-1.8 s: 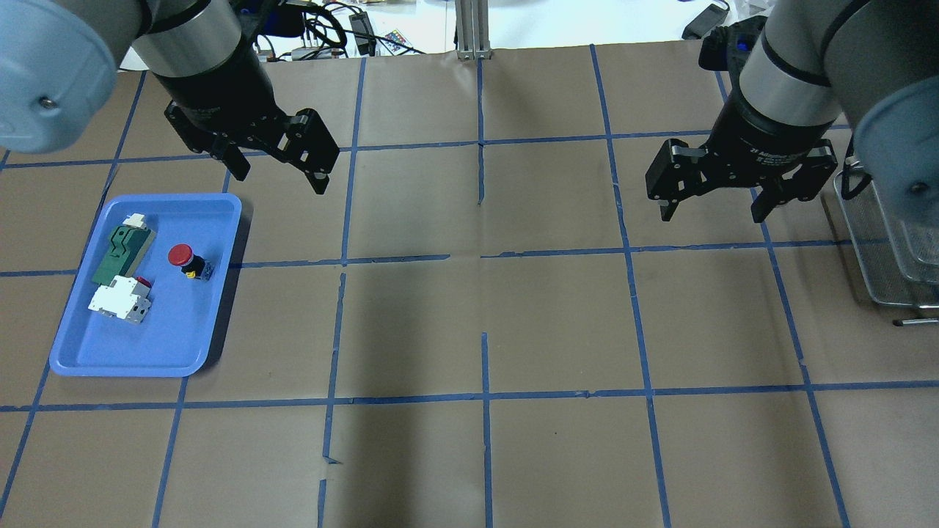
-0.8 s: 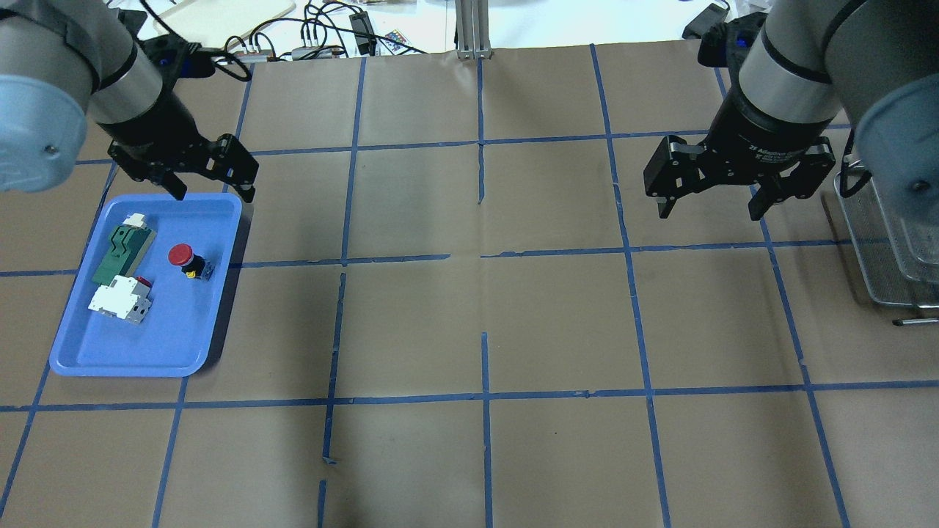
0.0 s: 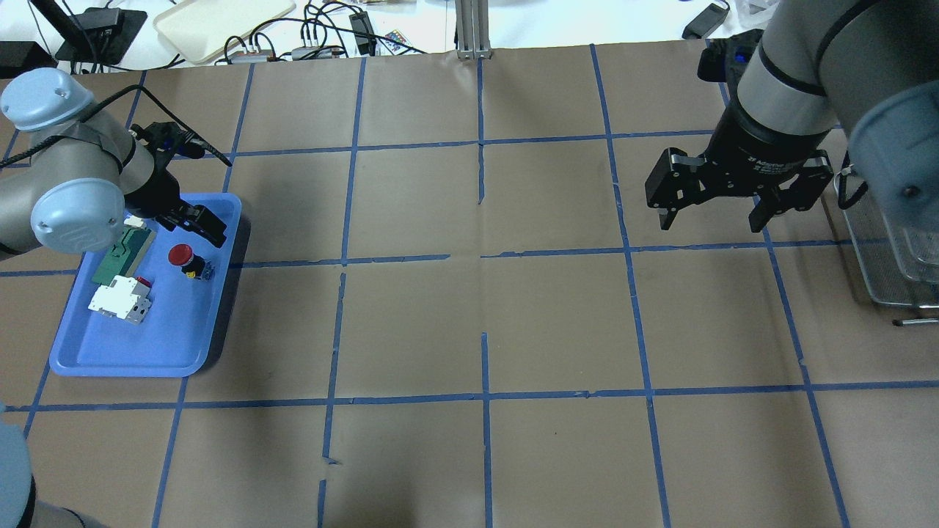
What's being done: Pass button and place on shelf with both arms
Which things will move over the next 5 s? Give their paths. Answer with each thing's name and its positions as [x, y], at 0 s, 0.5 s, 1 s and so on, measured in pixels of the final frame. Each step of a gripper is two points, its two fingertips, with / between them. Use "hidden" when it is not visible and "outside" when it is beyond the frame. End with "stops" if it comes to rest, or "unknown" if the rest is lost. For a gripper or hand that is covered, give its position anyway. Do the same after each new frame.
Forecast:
red push button: [188, 261] [188, 261] [188, 262] [220, 247] [271, 226] [393, 202] [495, 187] [559, 193] [596, 191] [609, 173] [617, 172]
robot's left gripper: [176, 227]/[220, 242] [170, 246]/[212, 261] [176, 257]/[196, 263] [182, 246]/[199, 251] [260, 225]/[275, 222] [389, 200]/[401, 187] [490, 194]/[501, 178] [550, 201]/[564, 184] [586, 199]/[602, 181] [598, 179]/[615, 160] [616, 176]/[635, 157]
robot's right gripper: [668, 222]/[751, 225] [668, 223]/[751, 225] [670, 225]/[752, 228] [671, 224]/[753, 227] [691, 207]/[772, 221] [705, 188]/[775, 224] [671, 146]/[722, 209] [671, 108]/[698, 183] [660, 133]/[680, 205] [649, 142]/[665, 213] [645, 136]/[659, 208]

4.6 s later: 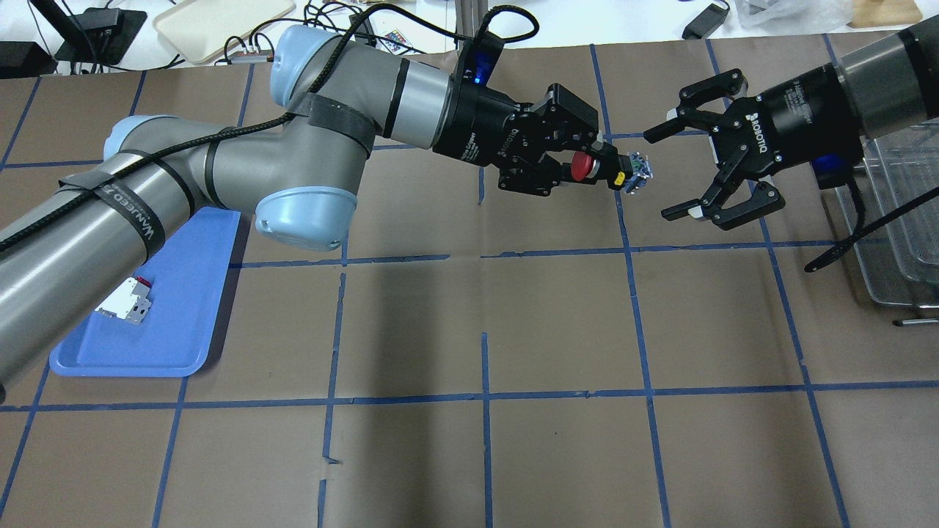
red push button: [610, 170] [618, 172] [626, 174] [633, 176] [634, 176] [642, 170] [729, 204] hidden hidden hidden hidden
robot's left gripper: [601, 178]/[618, 159] [618, 177]/[637, 158] [622, 182]/[642, 164] [622, 185]/[641, 167] [616, 189]/[644, 163] [593, 187]/[642, 140] [527, 157]/[573, 111] [454, 176]/[512, 144] [338, 210]/[409, 201] [256, 195]/[332, 196] [222, 185]/[298, 181]
robot's right gripper: [648, 141]/[663, 212] [645, 136]/[659, 208] [644, 140]/[658, 211] [638, 156]/[648, 205] [637, 165]/[644, 197] [646, 165]/[654, 197] [720, 189]/[743, 217] [858, 159]/[894, 173] outside outside outside

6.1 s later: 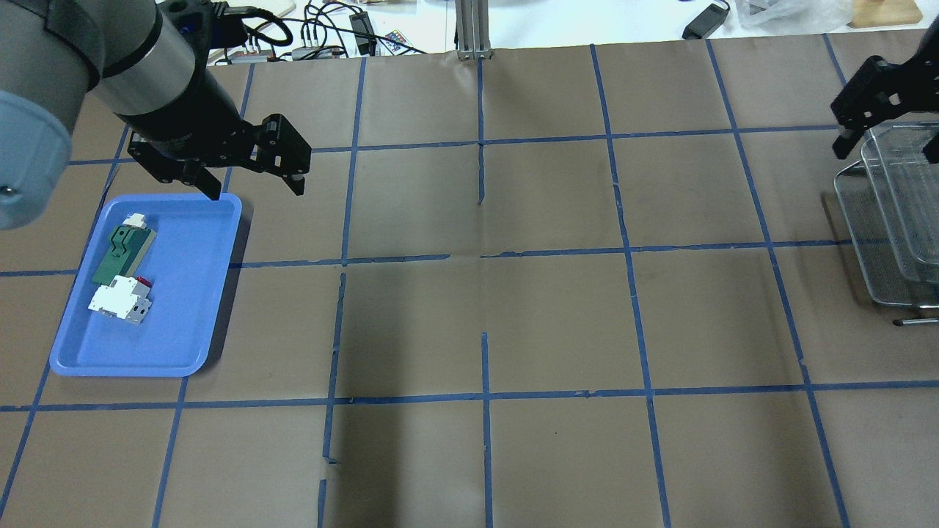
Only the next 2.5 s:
robot's right gripper: [846, 154]/[932, 159] [740, 195]/[827, 203] [673, 222]/[759, 228] [670, 225]/[757, 231] [670, 213]/[756, 220] [671, 214]/[759, 220]

